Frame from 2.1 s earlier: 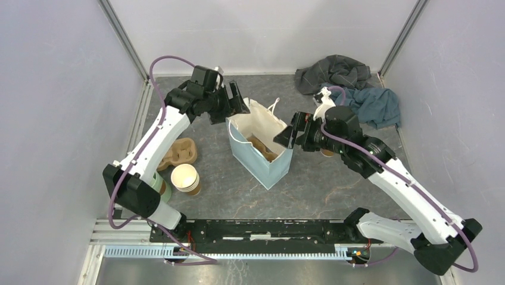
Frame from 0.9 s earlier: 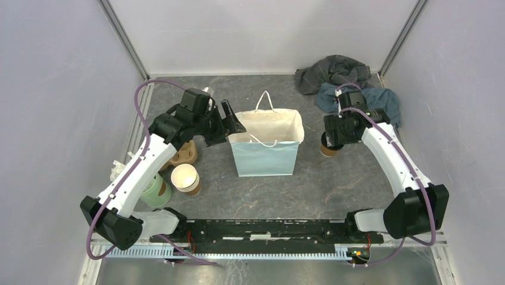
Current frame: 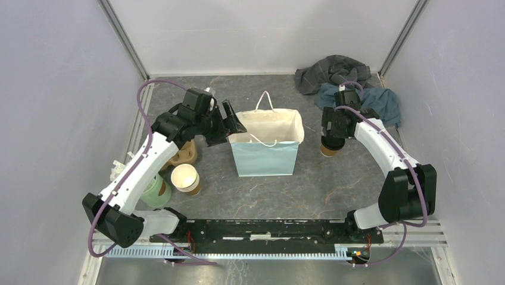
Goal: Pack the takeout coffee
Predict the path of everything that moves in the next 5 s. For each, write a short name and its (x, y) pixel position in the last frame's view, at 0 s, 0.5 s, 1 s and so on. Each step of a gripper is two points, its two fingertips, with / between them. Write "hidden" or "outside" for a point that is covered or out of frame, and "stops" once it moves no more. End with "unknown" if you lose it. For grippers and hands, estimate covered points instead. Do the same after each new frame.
light blue paper bag: (266, 142) (266, 142) (266, 142) (266, 142) (266, 142) (266, 142) (266, 142) (266, 142) (259, 139) (255, 145) (254, 144)
brown coffee cup with black lid: (331, 143) (331, 143) (331, 143) (332, 143) (336, 139) (337, 136) (333, 120) (300, 117) (284, 119) (274, 129) (270, 132)
robot's left gripper: (228, 140)/(246, 130) (228, 140)/(246, 131) (229, 140)/(247, 131) (229, 140)/(247, 131) (224, 135)/(243, 126) (218, 132)/(237, 125) (225, 127)/(236, 124) (234, 120)/(235, 120) (234, 110)/(234, 110) (227, 118)/(227, 118) (227, 125)/(227, 125)
robot's right gripper: (326, 134)/(348, 136) (325, 135)/(346, 137) (325, 137)/(345, 139) (326, 137)/(344, 138) (331, 130)/(350, 130) (332, 137)/(350, 134) (331, 126)/(350, 115) (304, 127)/(315, 106) (291, 127)/(297, 104) (287, 140)/(291, 116) (288, 141)/(290, 116)

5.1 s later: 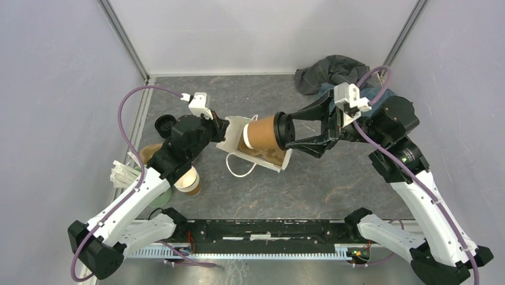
brown coffee cup with black lid: (269, 132) (246, 144) (255, 150) (260, 155) hidden hidden hidden hidden hidden hidden hidden
robot's left gripper: (228, 121)/(228, 121) (228, 121)/(228, 121) (227, 125)/(228, 125) (224, 130)/(234, 131) (229, 129)/(229, 129) (225, 131)/(225, 131) (223, 135)/(223, 135) (224, 137)/(224, 137) (226, 139)/(226, 139) (226, 139)/(226, 139) (223, 135)/(223, 135)
robot's right gripper: (286, 141)/(288, 116) (254, 152)/(255, 128) (259, 159)/(261, 137) (260, 163)/(262, 142) (255, 157)/(258, 136) (252, 151)/(255, 131) (255, 157)/(255, 138) (265, 154)/(264, 135) (263, 151)/(260, 133) (265, 147)/(260, 130) (264, 153)/(260, 134)

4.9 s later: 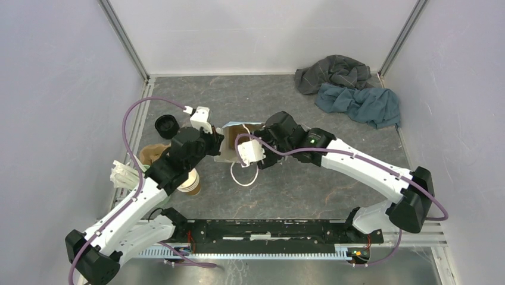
robot's right gripper: (265, 153)/(260, 135) (262, 152)/(260, 131) (266, 159)/(261, 138) (256, 150)/(252, 129) (247, 142)/(244, 121) (251, 146)/(247, 126) (252, 145)/(249, 126) (256, 144)/(251, 126) (259, 139)/(252, 123) stops

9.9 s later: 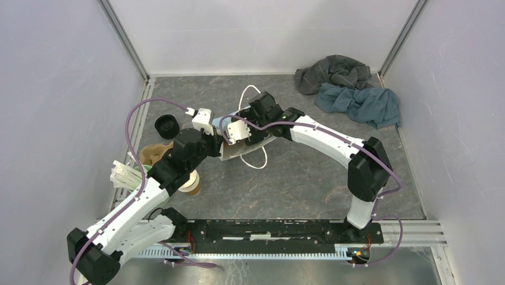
light blue paper bag: (247, 132) (249, 135) (251, 139) (252, 139) (251, 138) (251, 136) (254, 136) (259, 135) (254, 135) (250, 133) (248, 129)
robot's left gripper: (223, 137)/(223, 137) (225, 141)/(225, 141) (224, 141)/(224, 141) (225, 140)/(225, 140) (226, 140)/(226, 140) (226, 140)/(226, 140) (225, 139)/(225, 139) (230, 137)/(230, 137) (227, 136)/(227, 136) (220, 130)/(220, 130) (220, 125)/(220, 125)
robot's right gripper: (256, 131)/(250, 115) (260, 146)/(254, 130) (262, 142)/(256, 126) (262, 136)/(257, 120) (262, 136)/(255, 120) (259, 135)/(253, 120) (259, 137)/(253, 121) (263, 146)/(258, 129) (262, 147)/(257, 131) (260, 147)/(256, 131) (258, 142)/(255, 126)

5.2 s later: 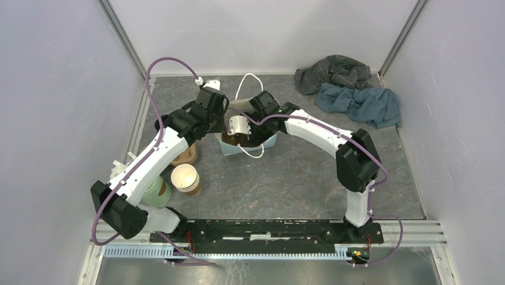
light blue paper bag: (248, 127) (249, 127) (252, 129) (257, 131) (257, 130) stops
robot's left gripper: (220, 124)/(220, 124) (221, 124)/(221, 124) (223, 126)/(223, 126) (228, 123)/(228, 123) (227, 125)/(229, 124) (217, 114)/(239, 110) (173, 109)/(199, 101) (140, 145)/(164, 131) (133, 158)/(145, 148) (130, 160)/(142, 150) (132, 165)/(143, 157)
robot's right gripper: (257, 141)/(255, 125) (257, 144)/(257, 123) (256, 142)/(258, 119) (255, 137)/(261, 113) (260, 112)/(275, 88) (302, 109)/(328, 90) (302, 140)/(325, 124) (293, 157)/(310, 137) (294, 159)/(311, 139) stops

